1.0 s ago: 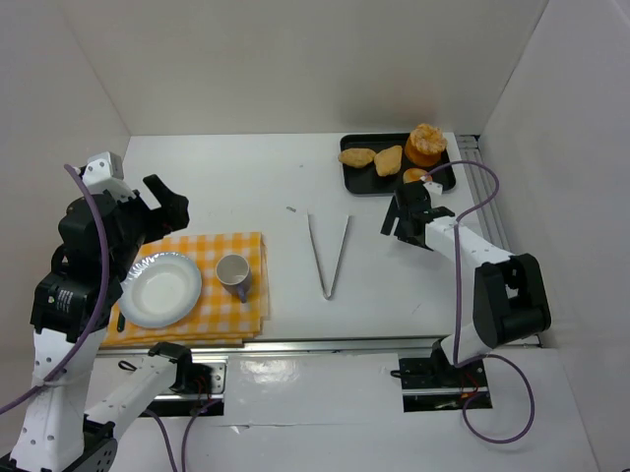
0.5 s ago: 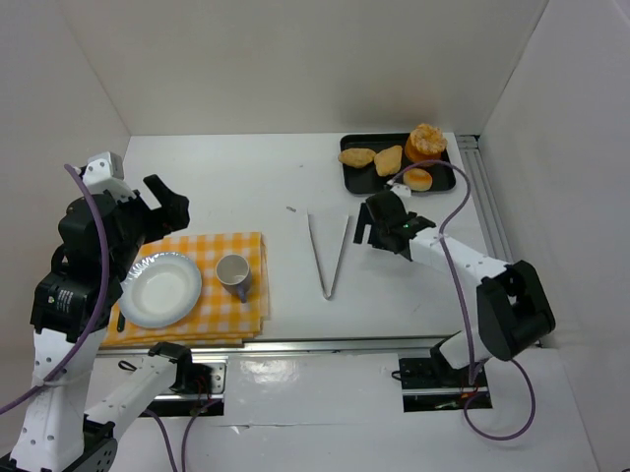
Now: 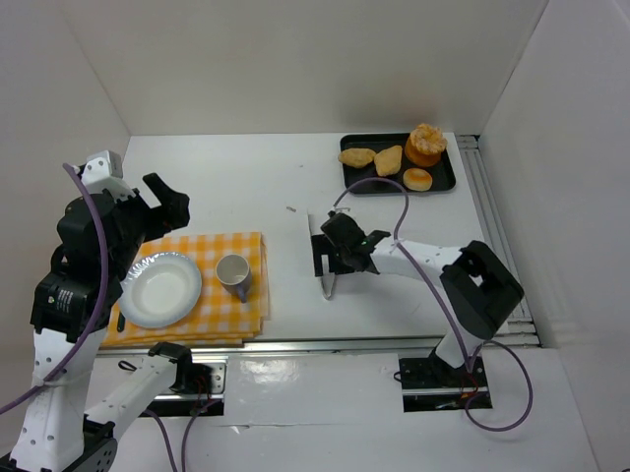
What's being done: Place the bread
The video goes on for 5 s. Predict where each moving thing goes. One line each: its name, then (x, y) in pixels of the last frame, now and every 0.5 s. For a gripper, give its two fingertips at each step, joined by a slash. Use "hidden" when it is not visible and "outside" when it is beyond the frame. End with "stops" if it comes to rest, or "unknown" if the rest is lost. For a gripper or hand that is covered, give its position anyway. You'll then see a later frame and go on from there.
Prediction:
metal tongs: (328, 254) (325, 250) (337, 206) (400, 171) (424, 177) (431, 189) (429, 194) (413, 183) (284, 192) (183, 258) (188, 262)
round orange bagel: (417, 179) (417, 179) (417, 179) (417, 179) (417, 179) (417, 179) (415, 178) (397, 161) (239, 172) (139, 258) (145, 271)
robot's right gripper: (318, 270)/(348, 266) (315, 260)/(337, 258) (330, 225)/(334, 225) (396, 178)/(405, 182) (422, 180)/(433, 187) (430, 195)/(442, 203) (425, 200)/(433, 205) (420, 188)/(423, 190) (292, 198)/(295, 198) (192, 263)/(194, 261) (195, 273)/(203, 268)

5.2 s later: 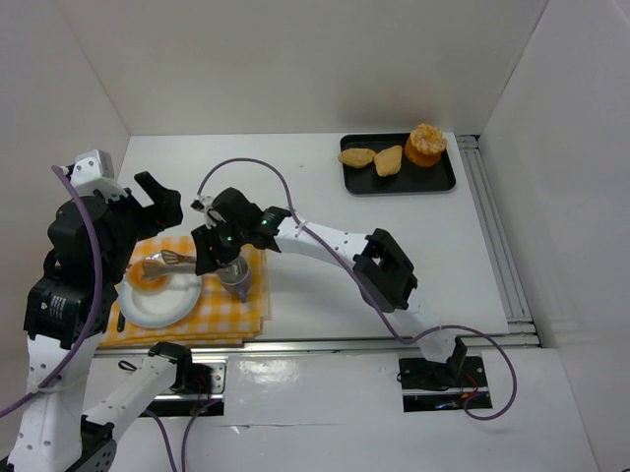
metal tongs: (189, 264) (241, 194) (355, 180) (391, 184) (387, 183) (296, 199) (237, 270) (223, 280) (219, 273) (265, 232) (332, 232)
pale bread wedge: (388, 160) (388, 160) (388, 160) (387, 157) (379, 150) (258, 160) (185, 256) (173, 273) (172, 277) stops
robot's right gripper: (197, 272)/(209, 265) (248, 203)/(261, 199) (384, 185)/(400, 191) (385, 195)/(398, 200) (390, 189)/(393, 189) (282, 214)/(286, 212) (238, 280)/(241, 277) (231, 290)/(239, 280) (223, 282)/(235, 267) (253, 239)/(267, 228) (332, 238)/(349, 234)

